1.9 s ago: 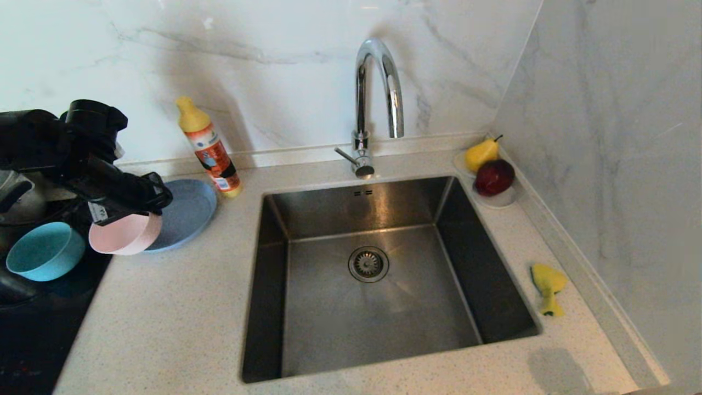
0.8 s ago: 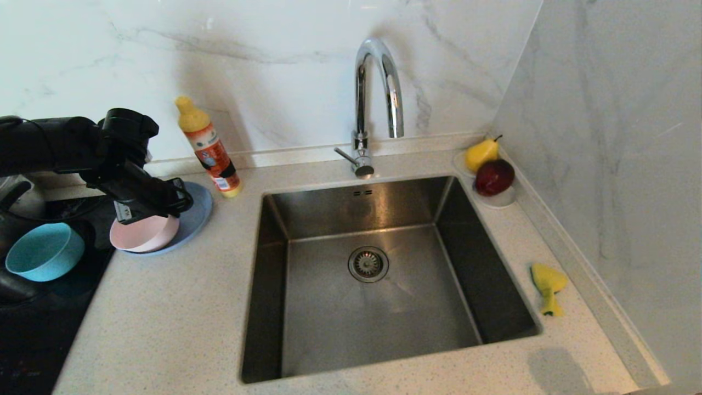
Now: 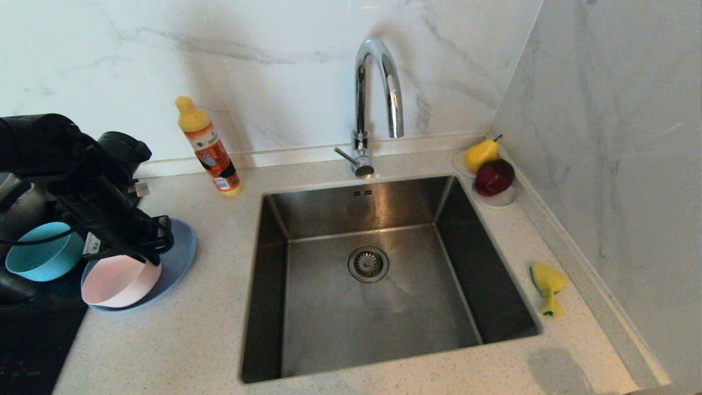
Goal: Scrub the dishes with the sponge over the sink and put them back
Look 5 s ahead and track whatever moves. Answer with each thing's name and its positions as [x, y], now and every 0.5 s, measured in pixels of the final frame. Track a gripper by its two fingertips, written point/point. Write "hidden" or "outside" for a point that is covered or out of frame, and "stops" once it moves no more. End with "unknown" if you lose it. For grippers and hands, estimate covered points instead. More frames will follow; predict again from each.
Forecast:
robot's left gripper: [153, 263]/[153, 262] [156, 251]/[157, 251] [141, 242]/[174, 231] [122, 209]/[130, 205] [55, 210]/[61, 207] [21, 239]/[60, 215] [31, 249]/[79, 219] [47, 257]/[98, 225] [57, 259]/[96, 235] [74, 244]/[75, 243] [65, 226]/[66, 226]

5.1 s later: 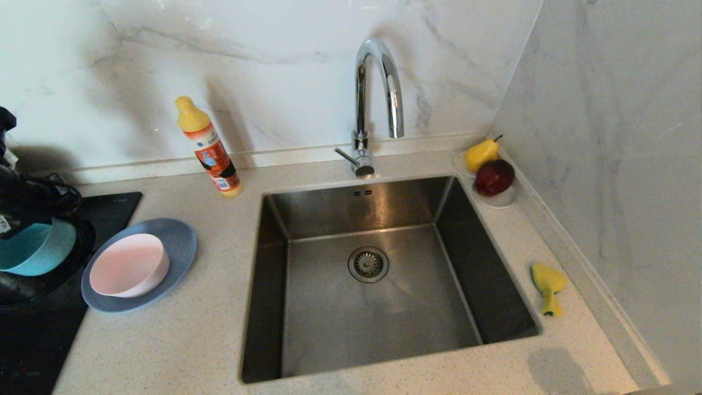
teal bowl: [36, 246] [95, 230] [126, 244] [127, 246] [117, 257] [121, 257] [128, 255] stops
robot's left gripper: [67, 223]/[69, 222] [134, 210]/[136, 209] [159, 227]/[160, 226] [159, 229]/[160, 228] [149, 239]/[150, 238] [152, 235]/[153, 235] [151, 234]/[155, 232] [135, 231]/[170, 215] [153, 158]/[154, 157] [161, 117]/[162, 117] [26, 162]/[27, 162]

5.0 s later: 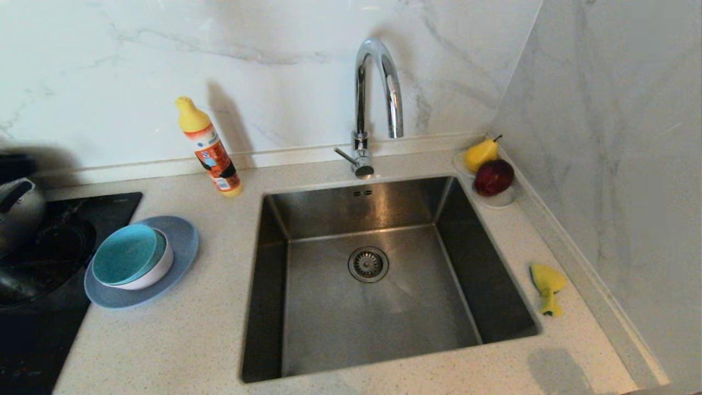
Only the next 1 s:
robot's left gripper: [26, 162]/[27, 162] outside outside

